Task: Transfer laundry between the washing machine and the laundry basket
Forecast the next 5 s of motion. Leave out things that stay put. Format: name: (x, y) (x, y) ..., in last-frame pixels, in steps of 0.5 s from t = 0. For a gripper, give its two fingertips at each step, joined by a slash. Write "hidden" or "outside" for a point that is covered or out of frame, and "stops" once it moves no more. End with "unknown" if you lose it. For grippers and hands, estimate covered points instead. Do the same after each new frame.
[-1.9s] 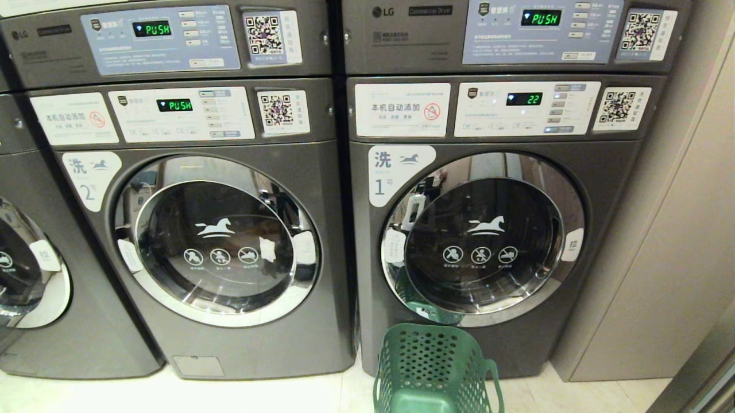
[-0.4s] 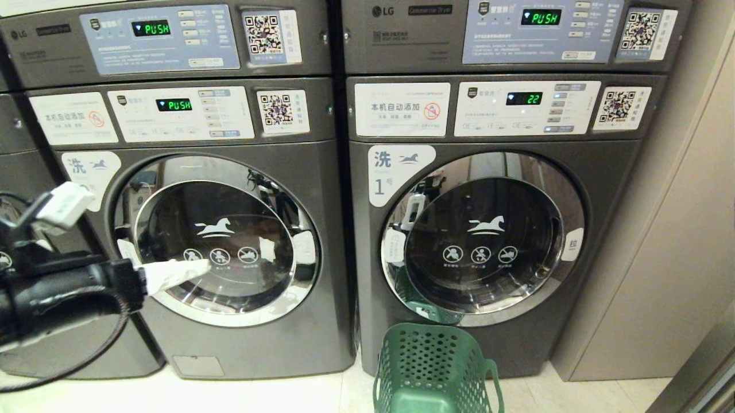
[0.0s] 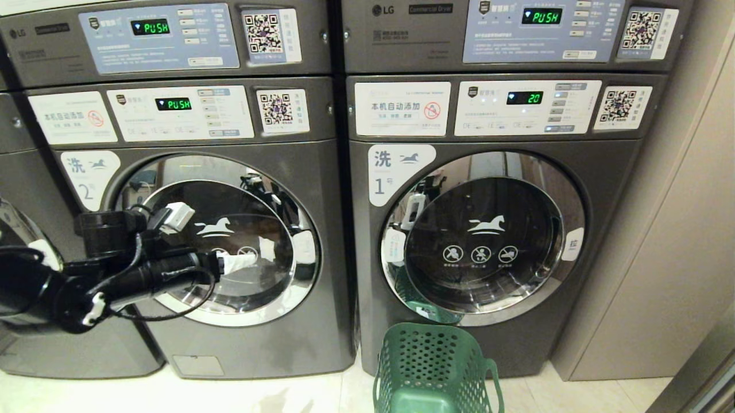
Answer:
left gripper: (256, 256)/(256, 262) (260, 245)/(276, 256) (270, 241)/(289, 255) (282, 240)/(298, 257) (287, 240)/(303, 256) (290, 239)/(311, 250) (292, 242)/(317, 250) (293, 245)/(314, 252) (291, 249)/(302, 254) (291, 251)/(296, 254) (292, 249)/(307, 254)

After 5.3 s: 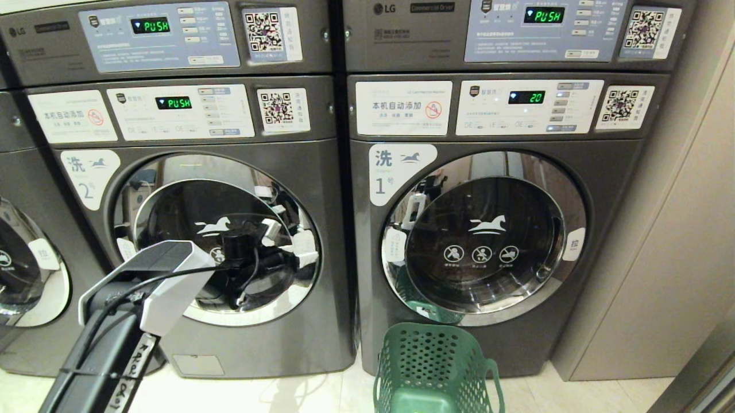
round glass washer door with chrome rim: (217, 240) (217, 240) (217, 240) (217, 240) (217, 240) (217, 240) (215, 243) (214, 246) (210, 248) (207, 251) (203, 254)
left gripper: (293, 248)/(317, 255) (293, 248)/(312, 255) (294, 248)/(307, 255) (294, 249)/(309, 257) (293, 250)/(314, 259) (292, 251)/(315, 261) (291, 255)/(315, 265) (289, 259)/(314, 269) (281, 260)/(301, 271) (269, 262)/(284, 272) (252, 262)/(267, 271)

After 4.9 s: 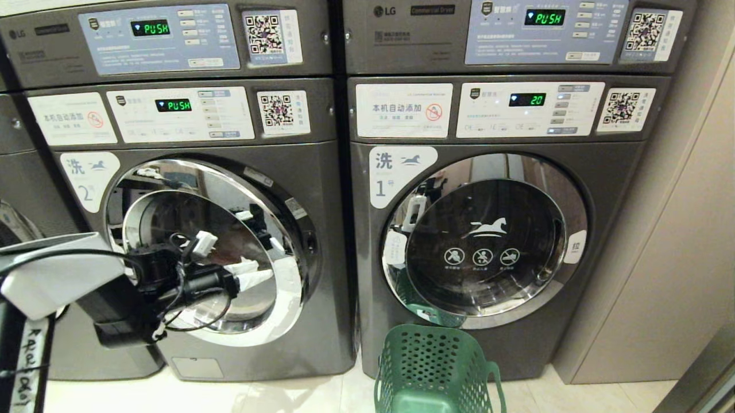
round glass washer door with chrome rim: (204, 252) (191, 265) (166, 283) (121, 299) (79, 306) (57, 308) (26, 306) (16, 302) (14, 297) (11, 291) (10, 291)
left gripper: (257, 264)/(272, 273) (134, 201)/(146, 209) (29, 143)/(36, 151) outside (43, 259)/(53, 270) (24, 266)/(33, 275) outside (57, 271)/(67, 280) (40, 346)/(50, 352) (23, 303)/(32, 310) outside

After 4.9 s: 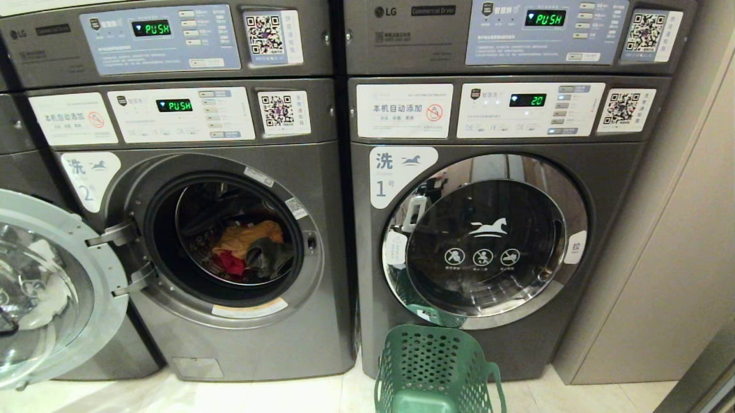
green perforated laundry basket: (435, 385) (435, 385) (435, 385) (435, 385) (435, 385) (435, 385) (435, 385) (435, 385) (435, 385) (438, 386) (458, 387)

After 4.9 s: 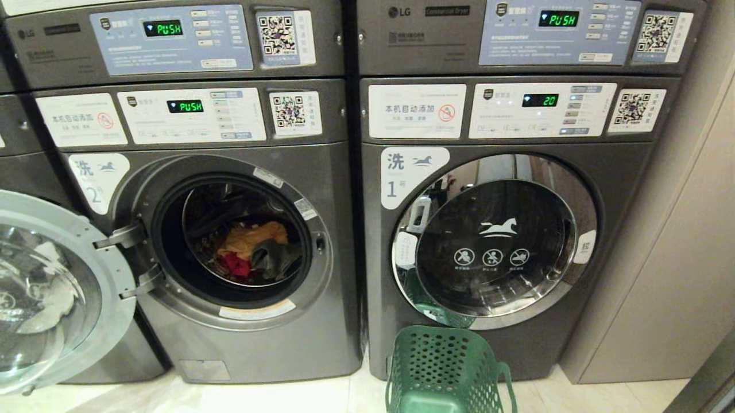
round glass washer door with chrome rim: (16, 293) (41, 296) (69, 297) (90, 298) stops
green perforated laundry basket: (447, 387) (489, 387) (525, 387) (552, 386) (558, 385) stops
right gripper: outside outside outside outside outside outside outside outside (705, 319)/(705, 327) (567, 321)/(568, 327) (538, 333)/(539, 338)

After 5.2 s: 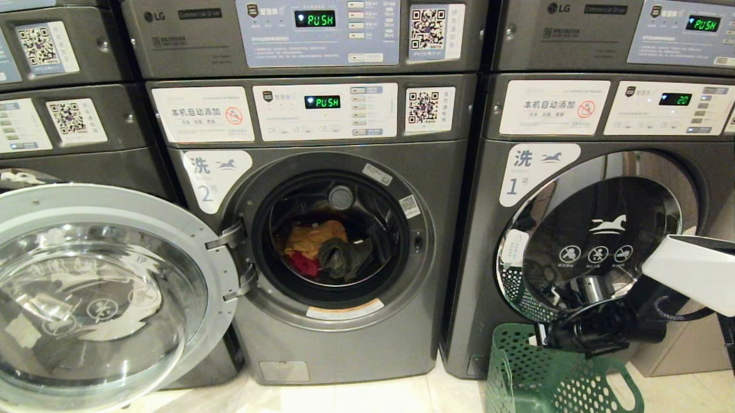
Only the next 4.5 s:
green perforated laundry basket: (558, 385) (558, 385) (558, 385) (554, 385) (543, 385) (536, 385) stops
right gripper: (529, 338)/(531, 343) (518, 353)/(519, 358) (504, 361)/(505, 367) (498, 370)/(500, 375) (494, 367)/(496, 372) (512, 364)/(514, 369) (557, 359)/(559, 364) (602, 354)/(603, 360) (621, 350)/(622, 356) (611, 352)/(613, 358)

